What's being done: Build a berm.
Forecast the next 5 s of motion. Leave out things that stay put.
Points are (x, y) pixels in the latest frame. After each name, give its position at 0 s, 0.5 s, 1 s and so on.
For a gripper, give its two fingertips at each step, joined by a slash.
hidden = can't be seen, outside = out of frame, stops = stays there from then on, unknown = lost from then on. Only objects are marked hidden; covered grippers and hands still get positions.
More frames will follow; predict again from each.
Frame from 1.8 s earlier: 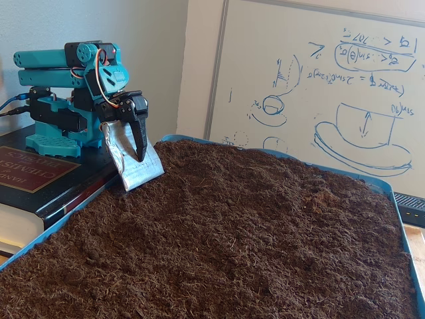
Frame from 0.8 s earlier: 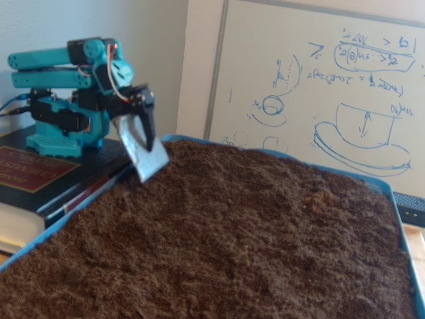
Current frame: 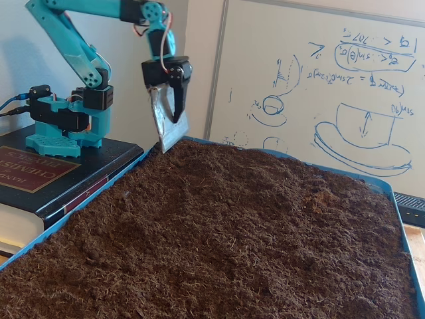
silver scoop blade: (169, 118) (184, 136) (181, 147) (184, 155) (195, 161) (210, 153) (230, 126) (209, 131) (181, 153) (194, 162) (218, 157)
black robot gripper: (175, 124)/(167, 125) (187, 143)/(181, 142) (185, 155)/(178, 152) (188, 164)/(181, 161) (199, 170)/(192, 167) (214, 162)/(207, 160) (236, 133)/(228, 134) (214, 138)/(207, 138) (185, 161)/(178, 159) (198, 170)/(191, 168) (223, 165)/(216, 164)

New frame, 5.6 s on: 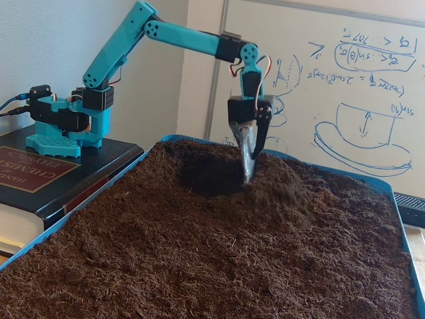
silver scoop blade: (246, 152) (203, 167) (161, 183) (150, 190) (164, 196) (174, 203) (191, 204) (232, 178) (194, 175) (137, 183) (142, 217)
black robot gripper: (254, 159)/(246, 159) (210, 175)/(202, 174) (167, 190)/(158, 189) (154, 199)/(146, 197) (166, 209)/(160, 204) (180, 214)/(171, 211) (198, 211)/(189, 210) (242, 186)/(232, 186) (203, 182)/(194, 182) (144, 189)/(136, 188) (149, 226)/(140, 225)

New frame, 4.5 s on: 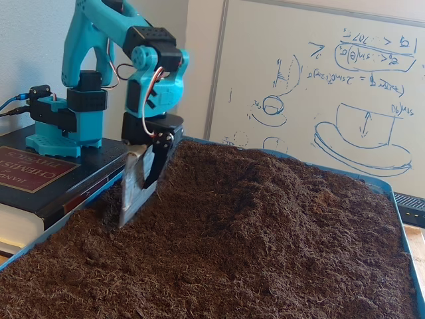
silver scoop blade: (137, 183) (142, 217) (150, 228) (172, 228) (247, 205) (189, 150) (177, 150) (175, 144) (186, 150) (201, 160) (223, 153)
black robot gripper: (144, 189)/(136, 188) (149, 226)/(140, 225) (160, 240)/(149, 237) (183, 239)/(172, 237) (262, 215)/(251, 217) (193, 155)/(186, 154) (183, 157)/(175, 155) (180, 152)/(172, 150) (192, 158)/(184, 157) (207, 167)/(199, 166) (230, 159)/(222, 159)

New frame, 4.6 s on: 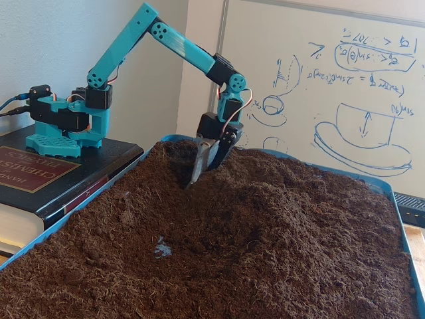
silver scoop blade: (205, 161) (228, 150) (252, 139) (257, 118) (167, 156) (177, 174) (218, 170) (259, 154) (300, 139) (319, 158) (314, 186)
black robot gripper: (210, 169)/(202, 167) (234, 157)/(227, 157) (259, 145)/(252, 147) (266, 125)/(258, 126) (173, 162)/(165, 161) (183, 180)/(175, 179) (224, 177)/(217, 176) (268, 160)/(260, 161) (311, 144)/(304, 148) (328, 159)/(321, 164) (321, 186)/(314, 191)

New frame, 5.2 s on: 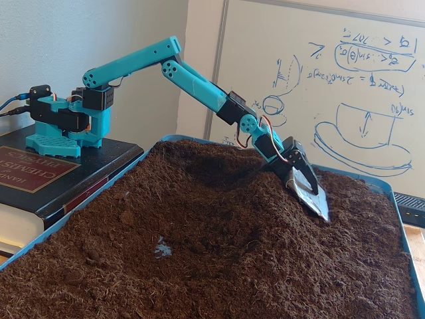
silver scoop blade: (309, 194) (305, 184) (301, 173) (303, 181) (317, 218) (307, 221) (296, 213) (296, 197) (296, 180) (329, 175) (323, 230)
black robot gripper: (316, 195)/(309, 199) (312, 185)/(305, 189) (307, 175)/(301, 179) (311, 183)/(304, 187) (327, 218)/(319, 223) (317, 224)/(309, 228) (304, 221)/(296, 223) (303, 203)/(296, 206) (302, 186)/(296, 189) (342, 178)/(334, 183) (337, 230)/(328, 237)

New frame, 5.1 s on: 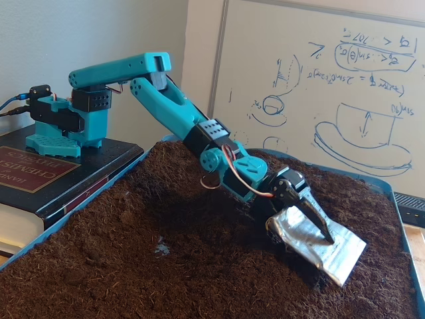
silver scoop blade: (318, 244) (303, 265) (287, 255) (270, 245) (253, 229) (238, 189) (223, 149) (179, 155) (150, 139) (139, 141) (152, 161)
black robot gripper: (333, 243)/(323, 250) (318, 264)/(309, 270) (299, 257)/(290, 261) (280, 250)/(271, 253) (261, 236)/(253, 238) (246, 195)/(238, 198) (231, 155)/(222, 158) (185, 161)/(177, 161) (155, 145)/(148, 144) (143, 148)/(136, 146) (156, 169)/(149, 167)

